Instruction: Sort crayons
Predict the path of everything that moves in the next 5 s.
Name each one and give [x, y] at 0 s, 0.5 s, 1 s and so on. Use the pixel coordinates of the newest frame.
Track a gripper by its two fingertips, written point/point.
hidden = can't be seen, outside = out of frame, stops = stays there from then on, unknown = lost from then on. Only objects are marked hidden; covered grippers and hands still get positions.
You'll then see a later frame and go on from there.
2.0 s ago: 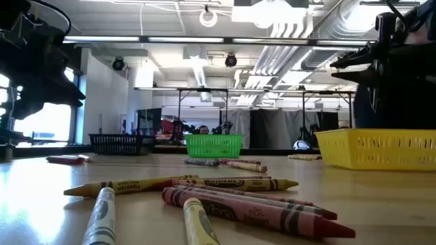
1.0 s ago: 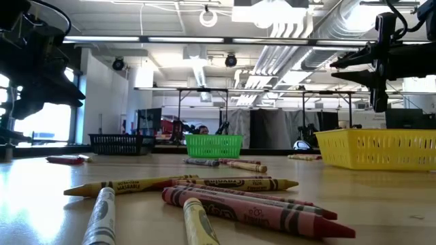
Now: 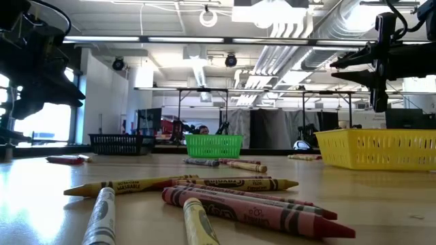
robot's left gripper: [82, 105]/[83, 100] [82, 105]/[84, 100] [82, 105]/[84, 100] [88, 100]/[90, 97] [110, 28]/[110, 22] outside [177, 2]/outside [189, 60]/[192, 55] [190, 100]/[191, 96] [188, 141]/[185, 142] [203, 150]/[199, 152]
robot's right gripper: [331, 68]/[331, 75] [331, 68]/[331, 75] [331, 68]/[331, 75] [331, 68]/[331, 75] [331, 68]/[331, 75] [331, 69]/[331, 76] [330, 69]/[331, 75] [330, 62]/[330, 68] [347, 60]/[349, 66] [374, 76]/[378, 79] [374, 86]/[378, 89]

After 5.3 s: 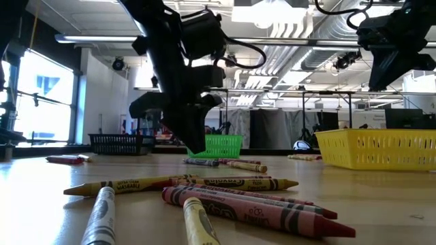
black crayon: [201, 162] [202, 162] [201, 161] [169, 146] [137, 131] hidden hidden hidden hidden hidden hidden
robot's left gripper: [202, 151]/[198, 153] [201, 171]/[197, 173] [200, 163]/[200, 163] [186, 102]/[186, 102] [136, 118]/[137, 118] [124, 126]/[125, 127] [132, 127]/[135, 128] [91, 115]/[86, 113] [91, 138]/[87, 138] [88, 148]/[84, 148] [93, 151]/[87, 151]
robot's right gripper: [374, 88]/[378, 90] [373, 88]/[377, 91] [373, 88]/[377, 90] [351, 79]/[355, 82] [340, 81]/[345, 85] [339, 92]/[343, 95] [339, 92]/[343, 95] [346, 95]/[351, 98] stops

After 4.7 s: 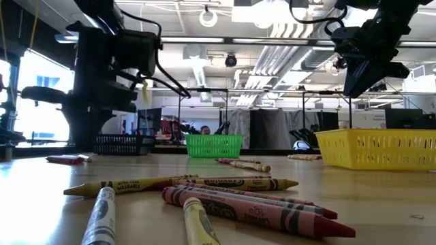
yellow crayon: [85, 158] [85, 158] [85, 158] [123, 137] [173, 124] [223, 111] hidden hidden hidden hidden hidden
robot's left gripper: [87, 148]/[82, 149] [88, 154]/[83, 155] [83, 165]/[79, 165] [133, 134]/[133, 134] [228, 69]/[228, 69] [223, 107]/[224, 107] [233, 98]/[237, 97] [203, 70]/[202, 64] [83, 110]/[72, 108] [74, 144]/[65, 146] [73, 156]/[66, 158]

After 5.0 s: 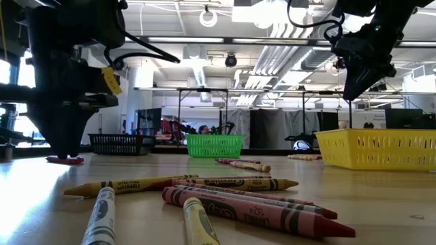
red crayon: [64, 161] [64, 161] [60, 161] [77, 150] [150, 104] [242, 56] [305, 53] [330, 75] hidden hidden hidden
robot's left gripper: [73, 156]/[66, 158] [81, 156]/[74, 158] [74, 164]/[67, 166] [95, 155]/[94, 155] [186, 86]/[186, 86] [238, 18]/[238, 18] [316, 30]/[316, 30] [346, 57]/[346, 57] [345, 60]/[349, 55] [320, 46]/[325, 40] [207, 8]/[208, 3]
robot's right gripper: [346, 99]/[349, 100] [347, 99]/[349, 100] [347, 99]/[350, 100] [347, 99]/[350, 100] [346, 99]/[350, 100] [332, 55]/[335, 58] [342, 40]/[344, 45] [351, 51]/[353, 55] [351, 51]/[353, 55] [354, 63]/[356, 67] [309, 88]/[312, 92]

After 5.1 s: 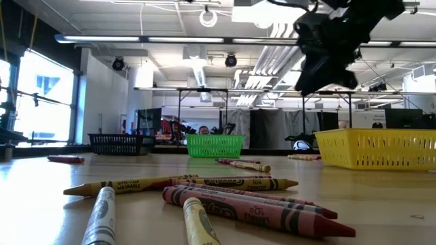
black crayon: [228, 161] [228, 161] [228, 161] [231, 161] [235, 161] [237, 161] [238, 161] [215, 134] [174, 91] [159, 92] [153, 99]
red crayon: [239, 162] [239, 162] [239, 162] [240, 162] [236, 162] [231, 162] stops
robot's left gripper: [192, 1]/outside outside [101, 1]/outside outside outside outside outside outside outside stops
robot's right gripper: [295, 92]/[299, 96] [266, 121]/[270, 125] [243, 141]/[248, 143] [242, 159]/[247, 160] [237, 157]/[242, 159] [235, 156]/[241, 157] [238, 164]/[244, 165] [221, 149]/[222, 149] [171, 67]/[171, 67] [155, 91]/[156, 92] [153, 97]/[153, 97]

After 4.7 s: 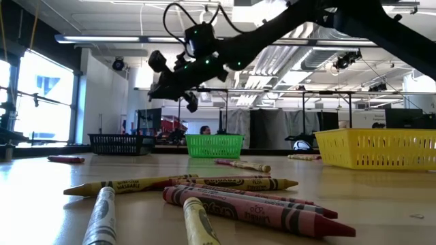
black crayon: [151, 97] [154, 100] [144, 87] [140, 103] [138, 120] hidden hidden hidden hidden hidden hidden
robot's right gripper: [150, 95]/[151, 95] [153, 96]/[154, 97] [144, 86]/[144, 87] [140, 106]/[141, 107] [139, 115]/[141, 116] [136, 114]/[142, 118] [179, 116]/[183, 117] [220, 91]/[224, 91] [257, 57]/[260, 58] [280, 82]/[284, 84] [312, 138]/[317, 139]

